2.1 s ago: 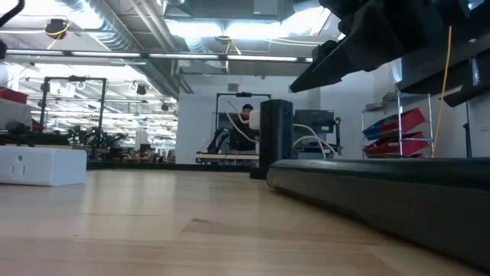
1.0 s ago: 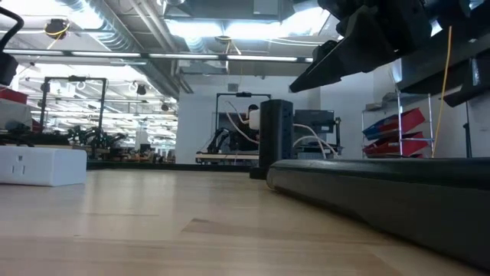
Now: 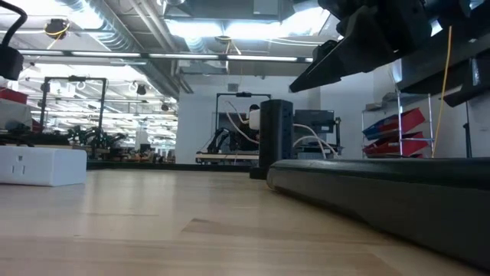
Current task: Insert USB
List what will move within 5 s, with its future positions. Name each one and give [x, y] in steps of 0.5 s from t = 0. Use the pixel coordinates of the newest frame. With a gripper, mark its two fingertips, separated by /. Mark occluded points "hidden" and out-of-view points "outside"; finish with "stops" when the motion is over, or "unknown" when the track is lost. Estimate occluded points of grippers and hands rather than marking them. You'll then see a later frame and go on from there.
white USB cable: hidden [126, 103] [129, 110] [144, 110] [155, 108] [162, 109] [169, 109] [170, 107] [171, 107] [173, 107] [176, 108]
robot's left gripper: outside outside outside outside outside outside outside outside [185, 0]/[185, 0] [188, 2]/[188, 2] [190, 4]/[190, 4]
robot's right gripper: [308, 83]/[291, 92] [291, 15]/[268, 40] outside/[195, 5] [171, 18]/[183, 59] [170, 27]/[182, 64] [171, 30]/[184, 68] [173, 38]/[183, 65] [176, 46]/[182, 63] [176, 44]/[181, 59] [175, 43]/[180, 57] [177, 48]/[178, 51]

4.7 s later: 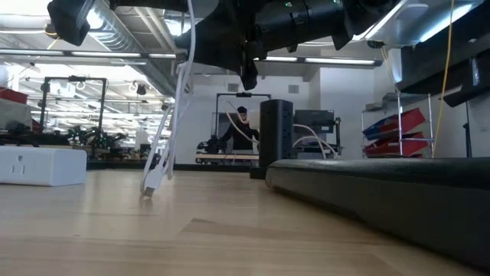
white USB cable: [174, 107] [178, 109] [178, 109] [179, 109] [180, 109] [181, 109] [181, 109] [187, 111] [193, 118] stops
robot's left gripper: [188, 2]/[188, 2] [192, 7]/[192, 7] [192, 7]/[192, 7] [193, 8]/[193, 8] [193, 7]/[193, 7] [193, 7]/[193, 7] [193, 7]/[193, 7] outside [147, 3]/[120, 0] [34, 116]/outside [52, 141]/[3, 141]
robot's right gripper: [176, 46]/[179, 55] [176, 46]/[178, 51] [176, 45]/[178, 52] [176, 44]/[178, 53] [177, 49]/[178, 52] [176, 46]/[179, 54] [178, 50]/[178, 51] [178, 50]/[178, 50] [177, 49]/[177, 49] [177, 48]/[177, 48] [176, 45]/[176, 45]

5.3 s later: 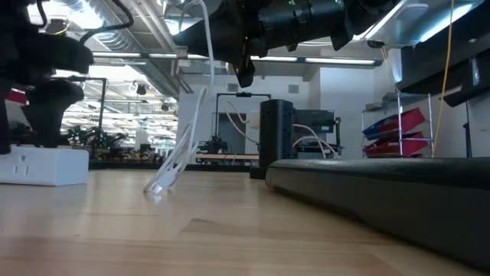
white USB cable: [193, 120] [194, 120] [192, 118] [187, 109] [186, 79] [191, 37] hidden [234, 121] [236, 123] [239, 127] [239, 129]
white power strip: [39, 166] [42, 165] [46, 161] [63, 151] [76, 154] [67, 158] [49, 165] [32, 166] [26, 166] stops
robot's left gripper: [50, 149]/[2, 151] [47, 162]/[8, 166] [57, 153]/[34, 159] [91, 143]/[70, 159] [101, 142]/[83, 162] [96, 145]/[71, 162] [96, 157]/[64, 171] [100, 154]/[48, 166] [174, 28]/outside outside outside
robot's right gripper: [176, 44]/[176, 44] [176, 43]/[176, 43] [176, 42]/[176, 42] [170, 16]/[170, 16] [170, 5]/[170, 5] outside outside outside outside outside outside

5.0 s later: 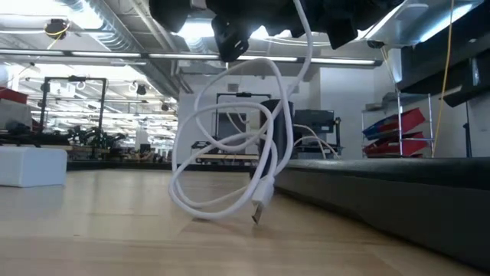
white USB cable: [239, 129] [240, 129] [222, 136] [210, 141] [208, 144] [214, 140] [220, 135] [225, 130] [228, 129] [227, 130] [222, 131]
robot's left gripper: outside outside outside outside [206, 38]/[206, 38] [203, 46]/[203, 46] [213, 26]/[213, 26] [215, 24]/[215, 24] [218, 21]/[218, 21] [218, 23]/[218, 23] [217, 27]/[218, 25]
robot's right gripper: outside outside [185, 21]/[179, 34] [223, 98]/[230, 89] [264, 93]/[274, 83] [238, 49]/[250, 50] [206, 51]/[219, 58] [201, 38]/[216, 44] [204, 44]/[213, 48] [204, 41]/[207, 43] [203, 40]/[204, 40]

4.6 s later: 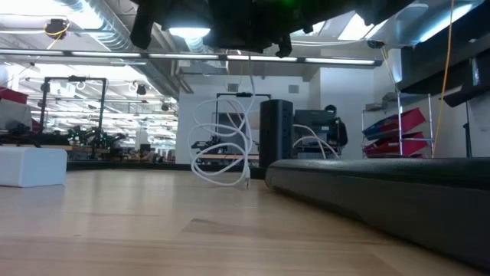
white USB cable: [227, 130] [221, 131] [215, 132] [224, 130] [232, 127] [231, 127] [227, 129] stops

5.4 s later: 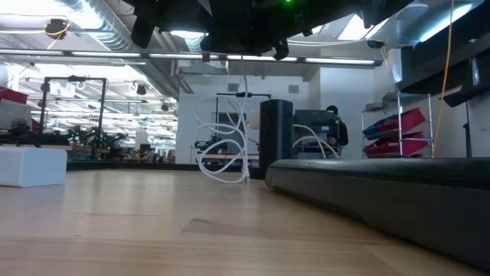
white USB cable: [227, 130] [227, 130] [227, 130] [227, 129] [227, 129] [226, 129] [226, 129] [225, 130] [221, 132] [214, 136] [210, 136]
robot's left gripper: [215, 26]/[215, 26] [214, 27]/[214, 27] [215, 26]/[215, 26] [215, 25]/[215, 25] [215, 24]/[215, 24] [212, 23]/[212, 23] [213, 21]/[213, 21] [212, 24]/[212, 24] [211, 28]/[211, 28] [211, 27]/[217, 17] outside
robot's right gripper: [202, 48]/[205, 49] [201, 49]/[203, 50] [199, 49]/[202, 50] [199, 48]/[202, 49] [199, 43]/[207, 47] [201, 37]/[208, 41] [202, 44]/[210, 48] [201, 46]/[206, 48] [201, 48]/[202, 48] [201, 46]/[201, 46] [184, 35]/[184, 35]

